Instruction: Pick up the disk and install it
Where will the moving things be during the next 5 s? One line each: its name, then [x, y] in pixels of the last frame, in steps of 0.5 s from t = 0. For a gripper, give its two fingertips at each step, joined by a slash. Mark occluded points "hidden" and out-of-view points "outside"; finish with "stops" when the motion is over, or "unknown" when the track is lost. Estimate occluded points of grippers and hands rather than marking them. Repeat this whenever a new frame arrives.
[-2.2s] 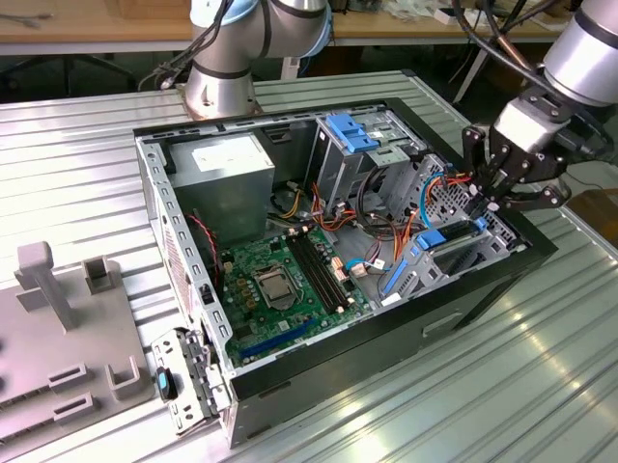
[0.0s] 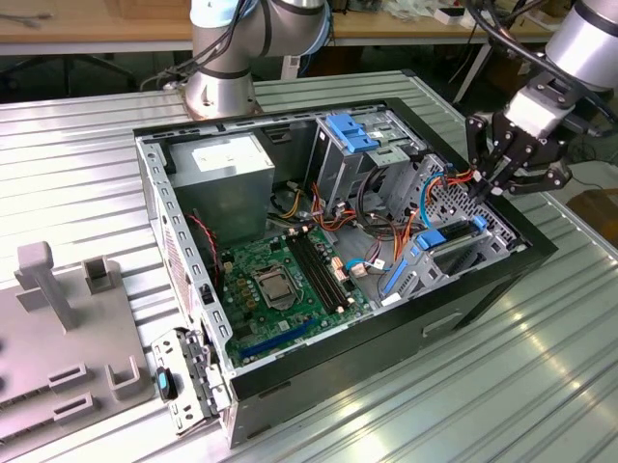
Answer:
gripper: [477, 196]/[481, 199] [469, 188]/[474, 191] [468, 186]/[473, 190] [469, 186]/[474, 189] [471, 182]/[475, 185] [469, 179]/[480, 186] [468, 178]/[482, 186] [475, 182]/[475, 182] [474, 181]/[474, 181] [472, 179]/[472, 179] [470, 177]/[475, 180]

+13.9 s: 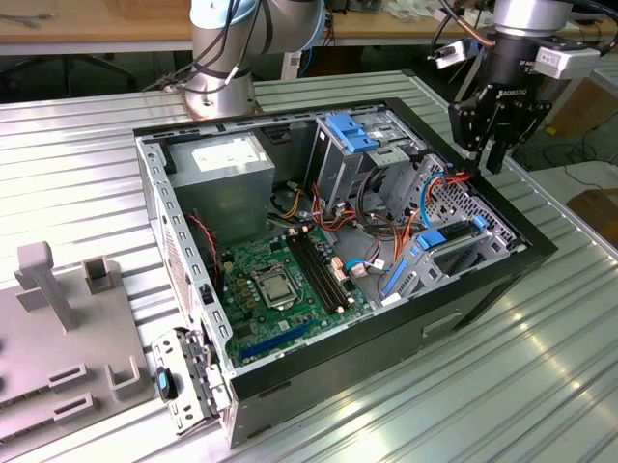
gripper: [471, 172]/[492, 170] [467, 172]/[488, 169] [466, 172]/[487, 168] [466, 172]/[487, 168] [468, 172]/[484, 170] [468, 172]/[483, 170] [473, 172]/[478, 171] [473, 172]/[478, 171] [473, 172]/[478, 171] [474, 170]/[478, 170] [476, 167]/[481, 166]

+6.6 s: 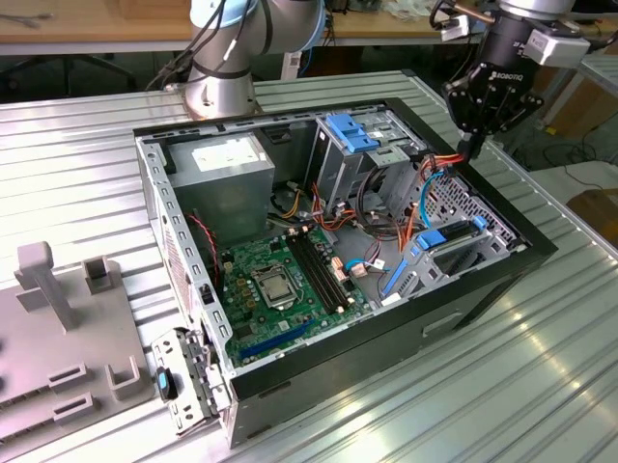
black SATA power cable connector: [463, 150] [463, 150] [468, 156] [475, 163] [484, 171] [486, 174] [485, 174] stops
gripper: [464, 154]/[469, 154] [464, 154]/[469, 154] [470, 160]/[475, 160] [477, 167]/[482, 167] [485, 175]/[490, 175] [487, 177]/[492, 178] [486, 177]/[491, 178] [485, 178]/[490, 179] stops

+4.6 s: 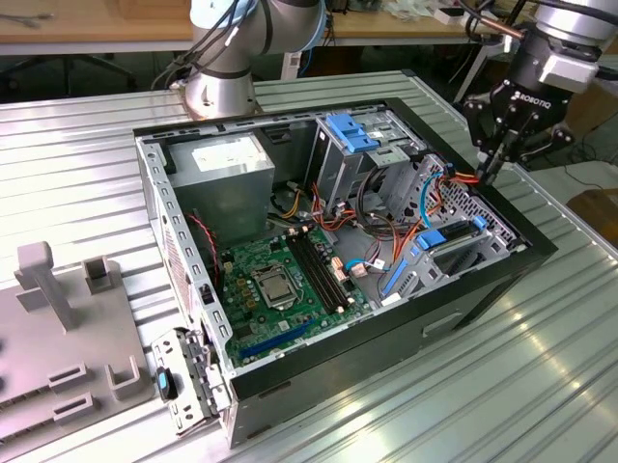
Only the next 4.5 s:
black SATA power cable connector: [482, 174] [480, 174] [478, 174] [477, 174] [476, 177] [474, 179] [472, 181] [470, 184] [468, 188] [466, 191]
gripper: [482, 178]/[487, 180] [480, 177]/[485, 180] [478, 177]/[483, 180] [476, 177]/[481, 180] [481, 183]/[486, 186] [480, 185]/[485, 188] [474, 187]/[479, 191] [471, 189]/[476, 192] [469, 190]/[474, 194] [467, 197]/[471, 201]

